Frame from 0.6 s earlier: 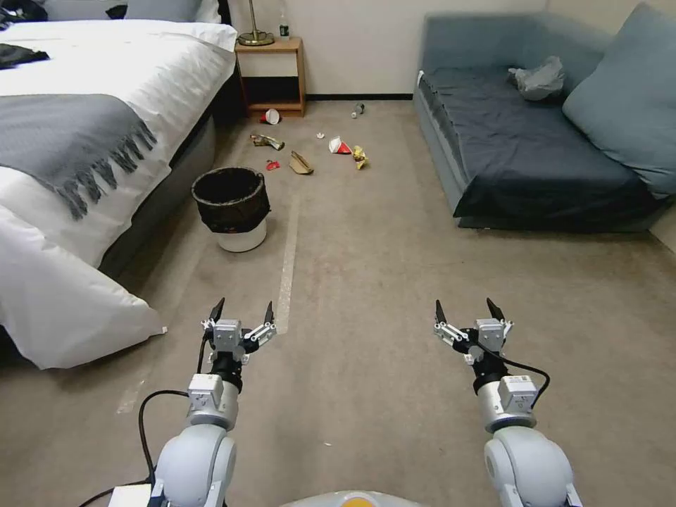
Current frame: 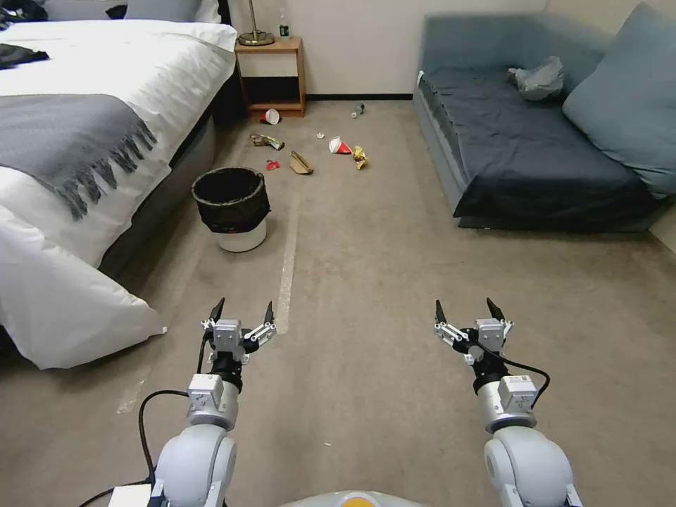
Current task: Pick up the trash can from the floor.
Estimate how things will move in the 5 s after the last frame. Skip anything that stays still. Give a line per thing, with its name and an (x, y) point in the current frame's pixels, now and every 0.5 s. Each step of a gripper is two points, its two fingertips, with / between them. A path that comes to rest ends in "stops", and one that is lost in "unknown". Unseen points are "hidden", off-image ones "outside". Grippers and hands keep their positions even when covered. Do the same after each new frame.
trash can with black liner: (231, 208) (231, 208) (231, 208) (232, 208) (247, 206) (278, 201) (302, 198) (307, 199) (308, 206) (306, 214) (304, 225)
robot's left gripper: (224, 299)/(272, 301) (224, 299)/(272, 301) (238, 300)/(287, 300) (227, 301)/(276, 299) stops
robot's right gripper: (488, 296)/(438, 297) (488, 296)/(438, 297) (473, 321)/(420, 328) (476, 312)/(423, 318) (479, 313)/(426, 317) (488, 311)/(434, 313) (480, 313)/(427, 317) stops

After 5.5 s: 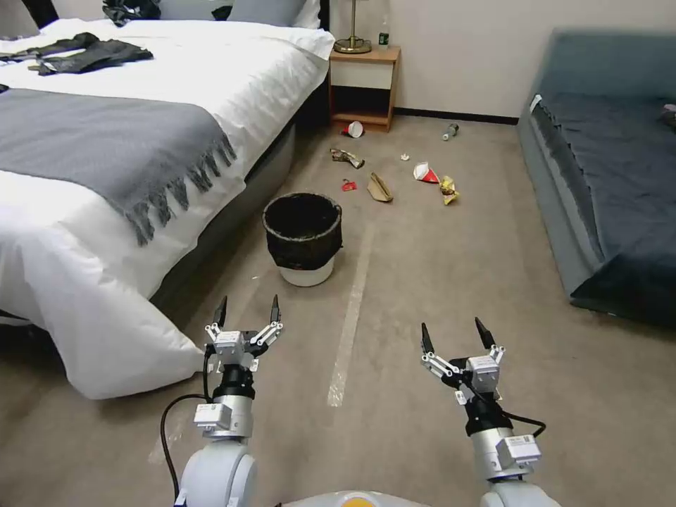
trash can with black liner: (303, 238) (300, 258) (297, 278) (292, 299) (289, 322) (287, 337) (287, 337) (287, 337) (289, 333) (292, 325) (295, 316)
robot's left gripper: (227, 297)/(276, 295) (225, 297)/(275, 294) (224, 297)/(273, 293) (222, 298)/(271, 294) (219, 299)/(269, 294) (211, 304)/(261, 295) (215, 336)/(258, 316) (230, 345)/(268, 325) (246, 348)/(263, 337) (247, 341)/(249, 340) (243, 316)/(244, 315)
robot's right gripper: (476, 316)/(424, 321) (475, 315)/(423, 321) (472, 314)/(420, 320) (469, 315)/(418, 322) (469, 316)/(418, 323) (471, 311)/(419, 318) (464, 314)/(414, 324) stops

